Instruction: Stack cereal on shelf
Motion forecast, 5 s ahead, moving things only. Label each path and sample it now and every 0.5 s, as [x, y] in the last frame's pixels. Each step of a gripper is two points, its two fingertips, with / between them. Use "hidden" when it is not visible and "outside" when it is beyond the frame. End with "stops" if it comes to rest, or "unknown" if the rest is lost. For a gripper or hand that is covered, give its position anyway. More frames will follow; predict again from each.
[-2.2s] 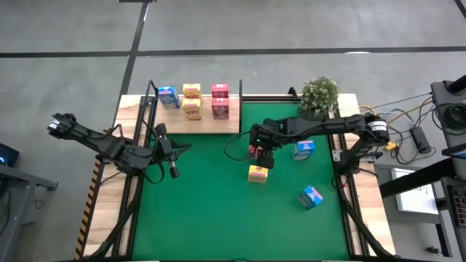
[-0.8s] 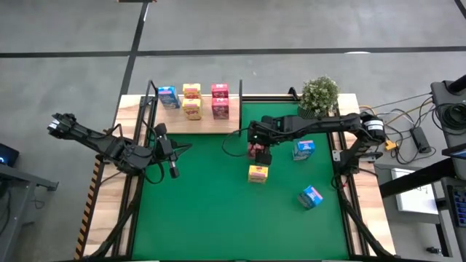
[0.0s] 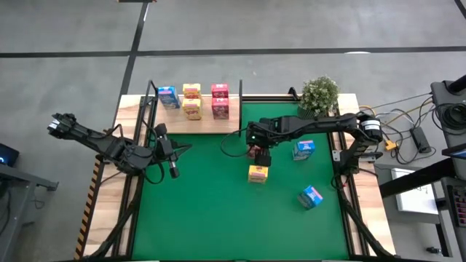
red cereal box: [256, 151] [256, 151] [253, 148] [242, 140] [233, 133] [225, 126] [220, 122] stops
robot's right gripper: [255, 152]/[256, 142] [255, 151]/[256, 142] [254, 148]/[255, 140] [241, 140]/[242, 131] [219, 135]/[219, 126] [222, 125]/[222, 117] stops

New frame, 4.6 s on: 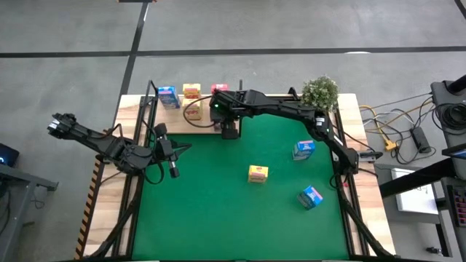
robot's right gripper: [221, 123]/[221, 115] [221, 123]/[221, 115] [221, 125]/[221, 113] [221, 121]/[221, 110] [226, 117]/[226, 111] [229, 115]/[229, 115] [228, 115]/[228, 115] [227, 115]/[227, 115] [226, 116]/[226, 116] [233, 142]/[233, 142] [240, 162]/[240, 162]

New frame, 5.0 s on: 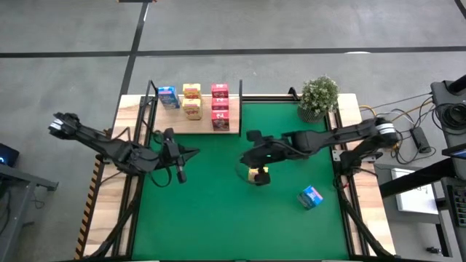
yellow cereal box: [258, 174] [258, 174] [258, 174] [258, 174] [258, 174] [258, 174] [258, 175] [254, 175] [241, 166] [214, 143] [193, 124]
robot's left gripper: [200, 149]/[200, 149] [218, 157]/[218, 157] [239, 168]/[240, 169] [254, 159]/[257, 171] [263, 166]/[262, 180] [263, 165]/[263, 178] [264, 169]/[264, 180] [264, 171]/[264, 177] [245, 168]/[243, 175] [206, 137]/[206, 144] [198, 119]/[200, 126]
robot's right gripper: [240, 162]/[240, 162] [254, 154]/[254, 154] [272, 155]/[272, 155] [284, 153]/[284, 153] stops

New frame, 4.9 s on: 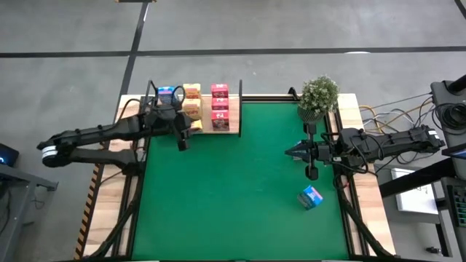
robot's left gripper: [197, 121]/[199, 128] [201, 118]/[202, 124] [199, 114]/[200, 121] [197, 111]/[199, 120] [193, 108]/[196, 118] [190, 128]/[191, 131] [189, 125]/[189, 125] [187, 121]/[187, 121] [185, 120]/[185, 120] [189, 116]/[189, 116] [180, 102]/[180, 102]

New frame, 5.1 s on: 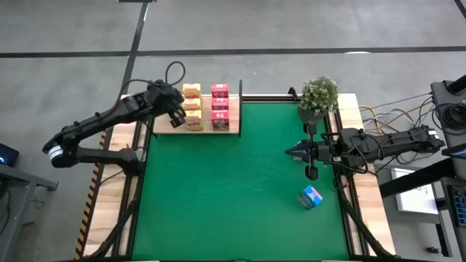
robot's left gripper: [179, 101]/[179, 101] [181, 102]/[181, 102] [183, 102]/[183, 102] [181, 100]/[181, 100] [200, 124]/[200, 124] [208, 138]/[208, 138] [208, 138]/[208, 138] [186, 95]/[186, 95] [183, 83]/[183, 83] stops
robot's right gripper: [285, 153]/[285, 153] [285, 151]/[285, 151] [285, 151]/[285, 151] [285, 151]/[285, 151] [284, 138]/[284, 138] [299, 139]/[299, 139] [307, 148]/[308, 146] [290, 146]/[291, 140] [289, 144]/[289, 143] stops

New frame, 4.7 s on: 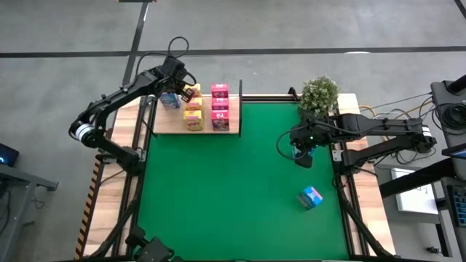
blue cereal box: [303, 150] [303, 150] [303, 150] [303, 150] [303, 150] [303, 150] [302, 149] [299, 147] [296, 146] [266, 152] [249, 159]
robot's left gripper: [181, 84]/[181, 84] [182, 86]/[182, 86] [184, 87]/[184, 87] [184, 87]/[184, 87] [187, 87]/[187, 87] [197, 114]/[197, 114] [202, 122]/[202, 122] [204, 122]/[204, 122] [210, 128]/[210, 128] [230, 148]/[230, 148] [238, 182]/[238, 182]
robot's right gripper: [290, 145]/[290, 145] [290, 145]/[290, 145] [290, 145]/[290, 145] [290, 145]/[290, 145] [292, 145]/[292, 145] [305, 153]/[306, 144] [303, 153]/[303, 140] [304, 153]/[304, 143] [298, 146]/[298, 141] [269, 147]/[269, 142] [256, 165]/[255, 160]

